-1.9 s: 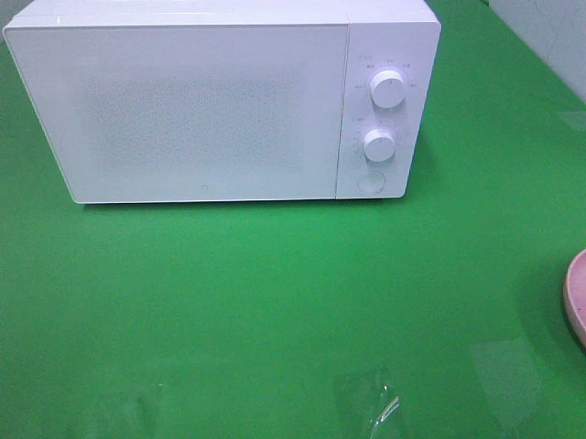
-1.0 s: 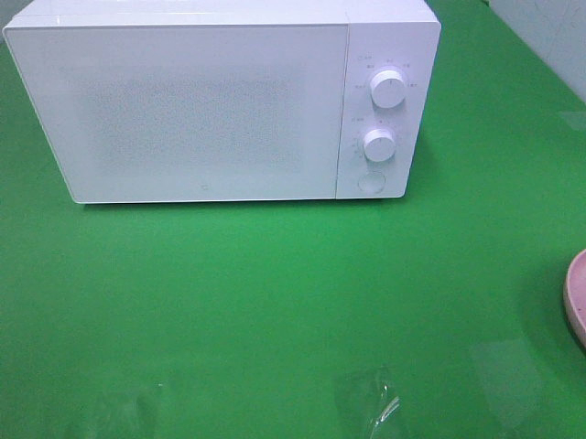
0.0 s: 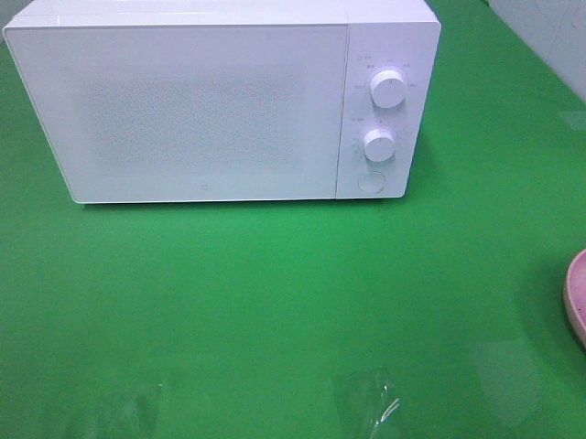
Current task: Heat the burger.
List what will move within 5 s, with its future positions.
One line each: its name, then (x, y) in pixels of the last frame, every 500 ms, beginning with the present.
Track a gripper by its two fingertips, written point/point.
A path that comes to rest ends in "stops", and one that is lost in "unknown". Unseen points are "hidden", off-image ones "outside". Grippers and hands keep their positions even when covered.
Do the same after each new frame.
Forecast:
black robot gripper: outside outside (552, 145)/(559, 149) (497, 153)/(504, 156) (442, 162)/(449, 163) (412, 171)/(419, 173) (420, 179)/(424, 187) (414, 208)/(416, 218) (404, 215)/(406, 225) (387, 204)/(389, 213) (378, 190)/(380, 199)

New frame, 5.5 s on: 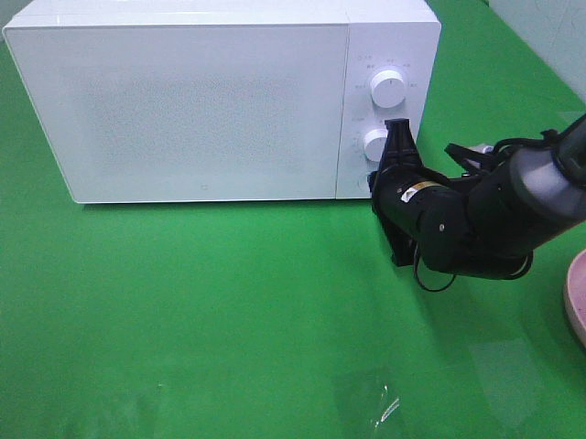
white microwave door: (190, 118) (190, 118) (190, 118) (188, 121) (182, 139) (145, 172) (123, 189) (112, 198) stops
black robot gripper: (372, 177)/(373, 185) (375, 179)/(376, 187) (373, 178)/(374, 186) (369, 177)/(370, 185) (365, 177)/(366, 185) (365, 176)/(366, 185) (368, 175)/(368, 183) (359, 164)/(360, 172) (349, 194)/(352, 200) (376, 236)/(382, 241) (419, 291)/(449, 287)

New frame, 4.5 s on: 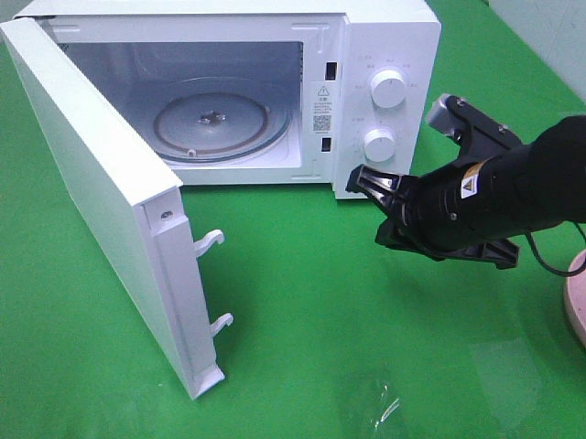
black robot gripper: (376, 236)/(382, 241) (419, 291)/(449, 287) (467, 324)/(512, 312) (528, 320)/(574, 302) (557, 317)/(584, 300) (551, 324)/(584, 306) (540, 342)/(584, 320) (557, 338)/(584, 321) (575, 331)/(584, 319) (584, 327)/(584, 318) (584, 326)/(584, 316)

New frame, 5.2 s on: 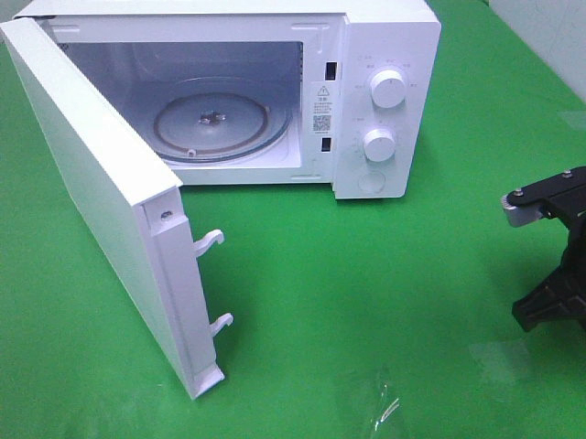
pink plate: hidden hidden hidden (584, 248) (578, 257) (536, 265) (502, 256) (465, 248) (419, 242) (401, 220) (369, 204)
burger with lettuce: hidden hidden hidden hidden (584, 229) (563, 226) (518, 209) (468, 193) (401, 182) (381, 166) (345, 154)
black robot gripper: (584, 326)/(584, 315) (584, 318)/(584, 307) (584, 303)/(584, 291) (584, 296)/(584, 282) (584, 300)/(584, 283) (583, 285)/(583, 264) (557, 265)/(558, 244) (526, 247)/(529, 225) (471, 231)/(472, 208) (451, 196)/(453, 175) (425, 180)/(427, 159)

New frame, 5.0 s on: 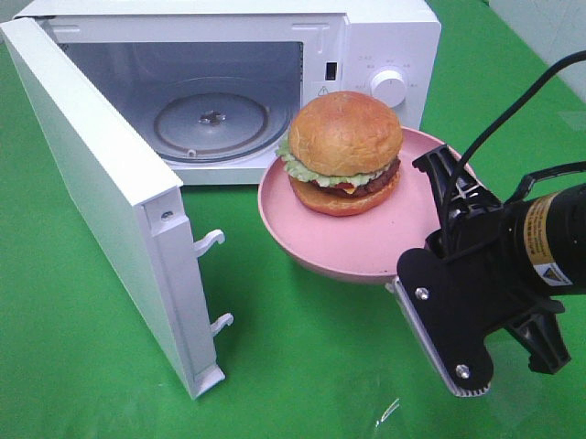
pink plate: (367, 203) (338, 226) (342, 218) (320, 209) (286, 204) (254, 198) (241, 182) (229, 166) (216, 163) (206, 154) (199, 136)
burger with lettuce: (342, 154) (308, 182) (308, 176) (287, 165) (247, 165) (210, 164) (203, 151) (195, 138) (186, 135) (181, 124) (180, 104)
black robot gripper: (423, 179)/(426, 158) (407, 197)/(408, 177) (414, 187)/(416, 167) (398, 181)/(400, 162) (353, 176)/(354, 158) (308, 168)/(308, 151) (293, 149)/(293, 132) (278, 130)/(277, 115) (262, 122)/(261, 107) (248, 111)/(247, 98) (238, 92)/(237, 79)

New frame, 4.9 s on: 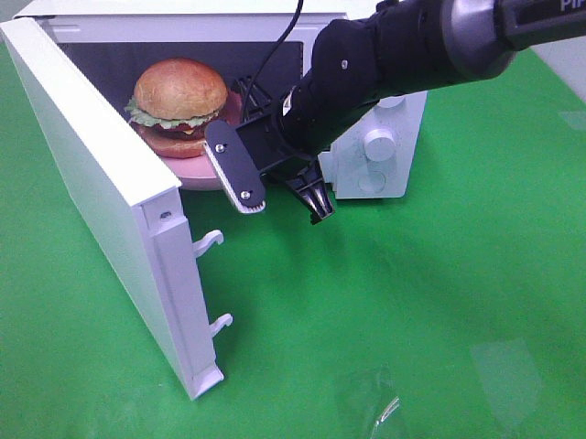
pink plate: (200, 140) (200, 126) (206, 123) (214, 122) (216, 122) (215, 122) (211, 120) stops
burger with lettuce: (179, 108) (186, 91) (194, 93) (205, 92) (207, 91) (204, 92) (201, 90) stops
black robot gripper: (239, 95)/(238, 82) (235, 83)/(234, 71) (239, 85)/(238, 74) (246, 84)/(245, 73) (247, 84)/(246, 73) (246, 85)/(245, 73) (242, 84)/(241, 70) (240, 128)/(242, 55) (251, 149)/(254, 63) (255, 174)/(258, 61) (260, 200)/(265, 66)

